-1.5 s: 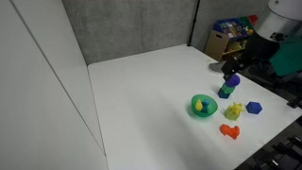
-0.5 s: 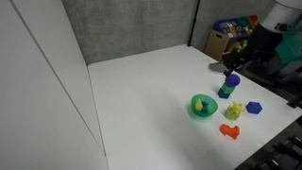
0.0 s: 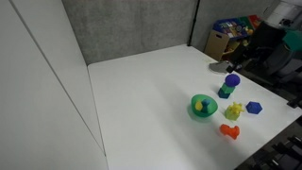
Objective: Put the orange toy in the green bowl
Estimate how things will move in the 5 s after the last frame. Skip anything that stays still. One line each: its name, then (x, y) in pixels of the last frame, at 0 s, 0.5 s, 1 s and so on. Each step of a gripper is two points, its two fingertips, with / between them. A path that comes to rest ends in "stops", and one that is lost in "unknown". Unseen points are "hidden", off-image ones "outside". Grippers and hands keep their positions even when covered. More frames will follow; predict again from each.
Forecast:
gripper: (246, 71)/(230, 73) (239, 77)/(225, 79) (231, 84)/(217, 85) (233, 92)/(220, 94) (239, 103)/(226, 107) (238, 109)/(227, 115) (233, 116)/(224, 123) (235, 123)/(227, 131) (235, 124)/(228, 133) (235, 125)/(228, 134) (232, 129)/(229, 133)

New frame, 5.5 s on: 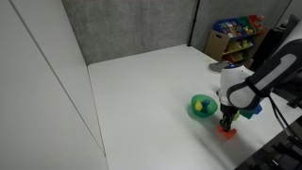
orange toy: (227, 132) (220, 119) (212, 105) (207, 96) (207, 99) (207, 102) (209, 104) stops
gripper: (229, 128)/(227, 131) (218, 123)/(216, 125) (210, 107)/(208, 108) (210, 92)/(208, 93) (211, 92)/(209, 93) (211, 100)/(209, 100) (215, 98)/(207, 100) (217, 81)/(206, 83) (232, 73)/(219, 76) (259, 70)/(245, 74) (295, 56)/(279, 62)

